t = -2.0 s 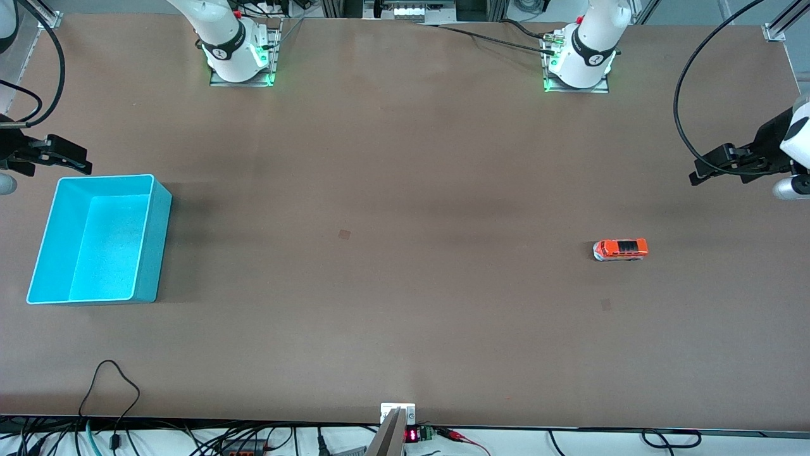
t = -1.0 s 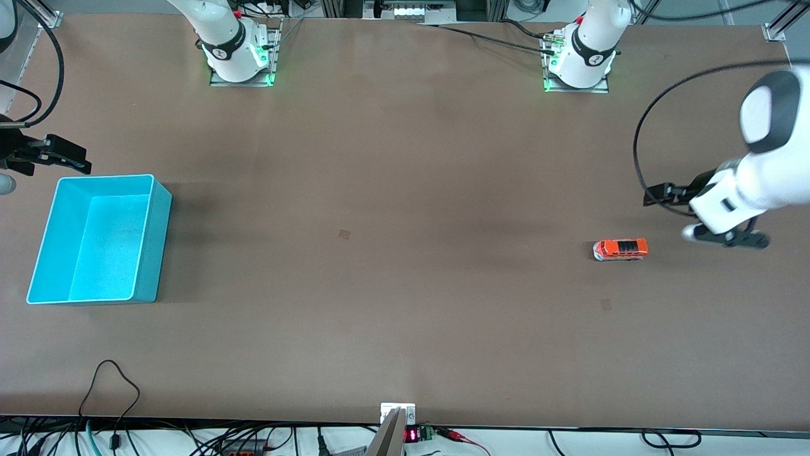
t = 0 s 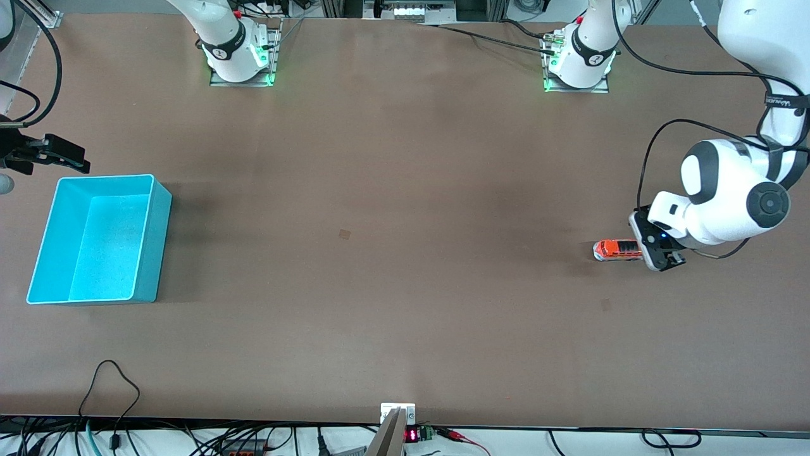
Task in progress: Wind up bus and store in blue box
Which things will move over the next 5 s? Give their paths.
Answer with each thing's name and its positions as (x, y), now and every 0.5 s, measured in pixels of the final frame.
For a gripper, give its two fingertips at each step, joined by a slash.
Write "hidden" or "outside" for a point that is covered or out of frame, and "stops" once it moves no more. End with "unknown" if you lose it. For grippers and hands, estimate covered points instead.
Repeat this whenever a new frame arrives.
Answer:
orange toy bus: (620, 250) (620, 250) (620, 250) (620, 250) (620, 250) (620, 250) (621, 249) (622, 249) (630, 247) (652, 243) (675, 238)
robot's left gripper: (632, 225)/(646, 258) (631, 229)/(638, 263) (628, 232)/(633, 265) (625, 231)/(629, 263) (616, 231)/(620, 262) (613, 237)/(616, 261) (617, 239)/(620, 259) (618, 240)/(621, 258) (626, 240)/(629, 258) (653, 235)/(657, 252) (676, 231)/(680, 248)
robot's right gripper: (34, 170)/(86, 169) (34, 170)/(86, 168) (34, 169)/(85, 168) (34, 169)/(85, 168) (32, 166)/(83, 166) (28, 165)/(78, 165) (24, 164)/(68, 166) (27, 164)/(71, 167) (32, 166)/(77, 167) (44, 168)/(90, 168) (57, 170)/(108, 167)

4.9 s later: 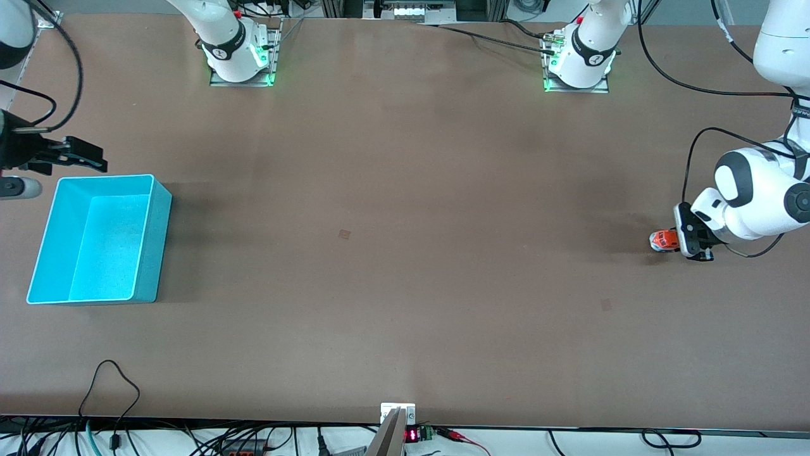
orange toy bus: (675, 238) (678, 236) (667, 238) (609, 241) (487, 248) (363, 255) (277, 260) (197, 265) (184, 266) stops
robot's left gripper: (673, 231)/(676, 249) (675, 219)/(678, 249) (682, 216)/(684, 250) (683, 223)/(684, 259) (641, 235)/(643, 273) (616, 235)/(638, 271) (617, 246)/(657, 268) (672, 252)/(716, 260) (691, 222)/(737, 220) (691, 208)/(736, 206) (683, 201)/(728, 199)
robot's right gripper: (53, 170)/(103, 167) (60, 171)/(110, 168) (64, 173)/(113, 169) (68, 173)/(117, 169) (70, 172)/(120, 168) (72, 173)/(121, 168) (89, 175)/(134, 169) (111, 187)/(154, 177) (141, 231)/(169, 200) (168, 259)/(178, 224) (178, 271)/(187, 238)

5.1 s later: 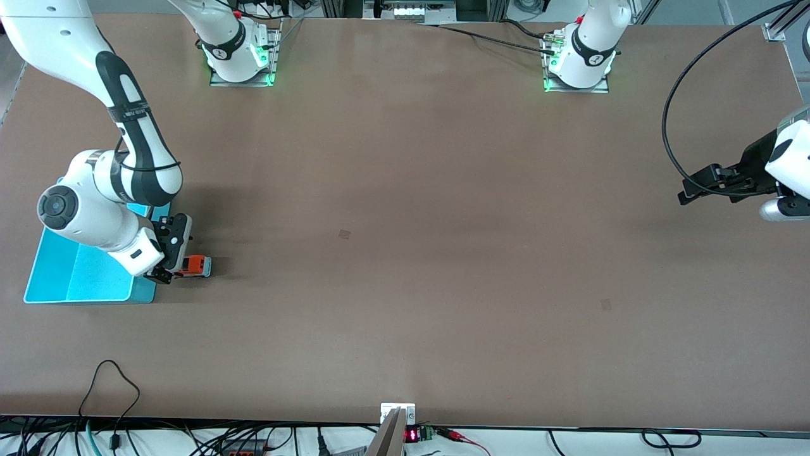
orange toy bus: (184, 266) (184, 266) (182, 266) (196, 265) (144, 237) (90, 211) (100, 209) (110, 208) stops
robot's left gripper: (682, 199)/(728, 198) (681, 198)/(727, 197) (683, 195)/(729, 195) (688, 188)/(734, 187) (688, 186)/(735, 185) (693, 188)/(742, 187) (693, 188)/(742, 187) (692, 188)/(741, 188) (692, 189)/(741, 188) (692, 190)/(741, 190) (688, 184)/(737, 183)
robot's right gripper: (179, 273)/(187, 240) (179, 279)/(187, 247) (181, 275)/(186, 256) (187, 271)/(200, 254) (134, 236)/(156, 225) (80, 215)/(101, 211) (96, 213)/(115, 210) (103, 208)/(121, 208) (97, 211)/(116, 210) (82, 215)/(116, 214) (41, 226)/(85, 220)

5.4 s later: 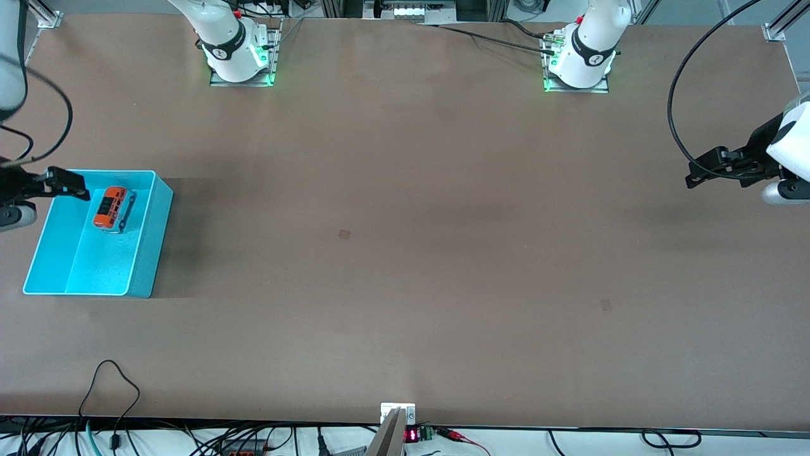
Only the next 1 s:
robot's right gripper: (38, 208)/(87, 195) (53, 191)/(102, 179) (80, 183)/(129, 173)

